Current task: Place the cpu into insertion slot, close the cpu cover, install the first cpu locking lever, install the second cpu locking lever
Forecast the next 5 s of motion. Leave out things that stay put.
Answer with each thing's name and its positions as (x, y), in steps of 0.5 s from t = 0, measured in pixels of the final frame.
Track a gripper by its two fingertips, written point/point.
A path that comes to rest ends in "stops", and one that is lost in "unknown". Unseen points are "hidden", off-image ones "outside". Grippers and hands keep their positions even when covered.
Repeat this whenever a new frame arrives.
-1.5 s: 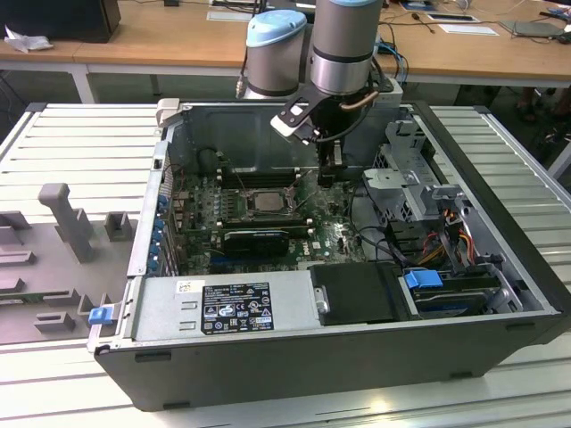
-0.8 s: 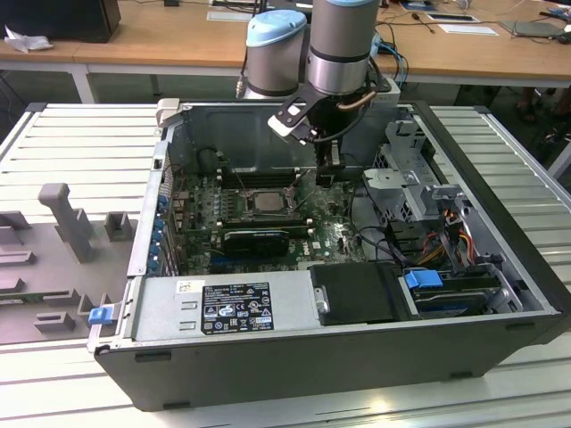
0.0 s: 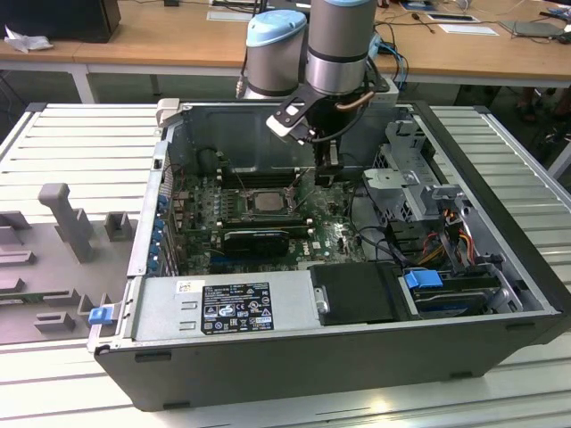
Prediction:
metal CPU socket cover: (302, 189) (300, 189) (299, 189) (298, 188) (297, 188) (294, 188) (286, 191) (273, 199) stops
gripper: (321, 185)/(321, 185) (321, 185)/(321, 185) (320, 185)/(320, 185) (318, 185)/(318, 185) (315, 185)/(315, 185) (311, 186)/(311, 185) (305, 186)/(305, 185) (297, 186)/(297, 186) (289, 192)/(289, 191) (280, 194)/(280, 194) (275, 194)/(275, 194)

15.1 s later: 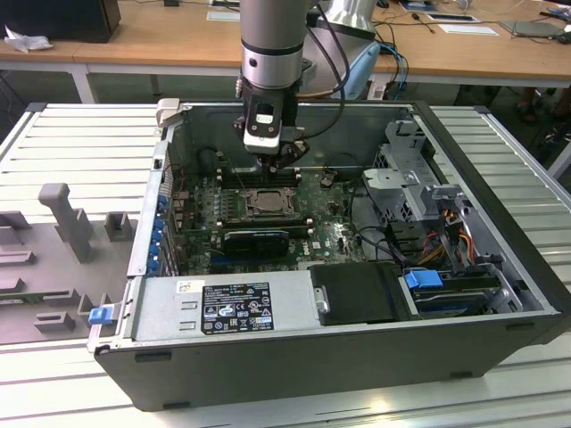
gripper: (269, 181)/(269, 181) (269, 181)/(269, 181) (269, 181)/(269, 181) (269, 181)/(268, 181) (268, 181)/(268, 180) (268, 180)/(267, 180) (267, 180)/(267, 180) (266, 180)/(266, 180) (266, 179)/(266, 179) (258, 179)/(258, 179) (239, 179)/(239, 179)

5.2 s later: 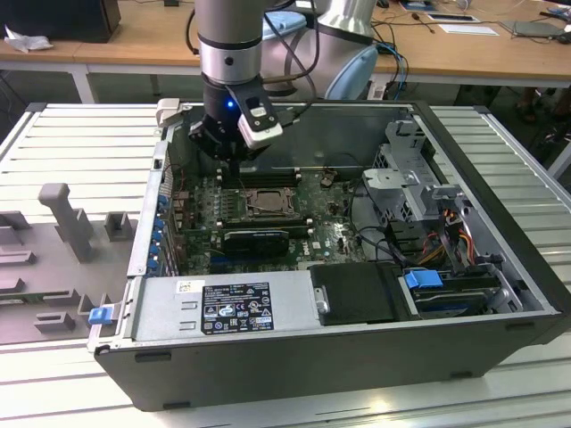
thin metal CPU locking lever: (237, 177) (237, 177) (237, 177) (237, 177) (237, 177) (237, 177) (237, 177) (240, 177) (243, 177) (245, 177) (253, 179)
gripper: (235, 178)/(235, 178) (228, 178)/(228, 178) (225, 177)/(225, 177) (224, 174)/(224, 174) (224, 170)/(223, 170) (224, 168)/(223, 168) (226, 168)/(225, 168) (228, 168)/(228, 168) (232, 168)/(231, 168) (241, 168)/(240, 168) (260, 169)/(259, 169)

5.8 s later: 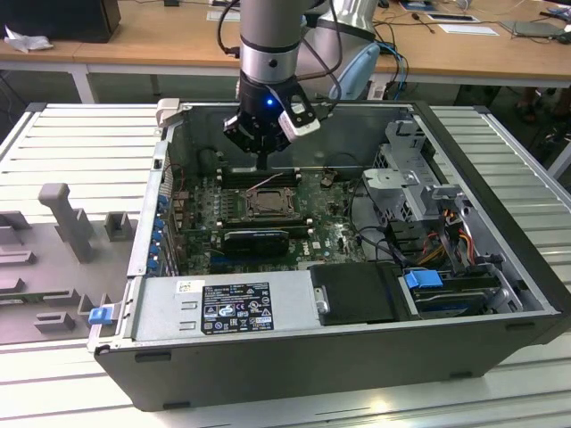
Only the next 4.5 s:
gripper: (262, 168)/(262, 168) (264, 174)/(264, 174) (268, 177)/(268, 177) (270, 177)/(270, 177) (272, 178)/(272, 178) (274, 180)/(274, 180) (275, 182)/(274, 182) stops

